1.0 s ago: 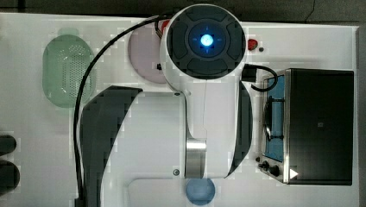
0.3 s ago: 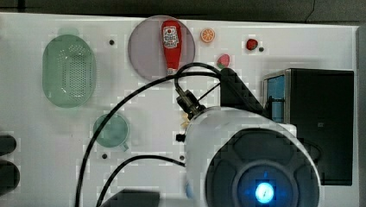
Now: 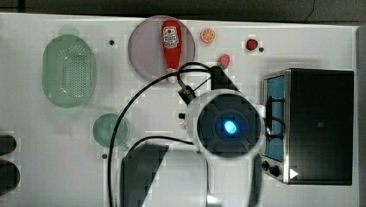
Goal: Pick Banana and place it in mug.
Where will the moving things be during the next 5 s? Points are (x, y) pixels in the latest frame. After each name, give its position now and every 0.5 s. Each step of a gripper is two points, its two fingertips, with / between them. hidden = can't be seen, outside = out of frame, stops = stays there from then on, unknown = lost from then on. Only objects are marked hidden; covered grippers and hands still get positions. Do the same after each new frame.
yellow peeled banana: (194, 122) hidden hidden hidden hidden hidden hidden hidden hidden (99, 139) (110, 139)
gripper: (213, 129)/(190, 101) (203, 143)/(184, 123) (204, 130)/(187, 111) (203, 134)/(188, 117) (197, 125)/(187, 115) (196, 130)/(189, 122) (205, 128)/(196, 117) (209, 125)/(196, 112) (145, 133)/(133, 121) (86, 147)/(75, 135) (97, 145)/(89, 134)

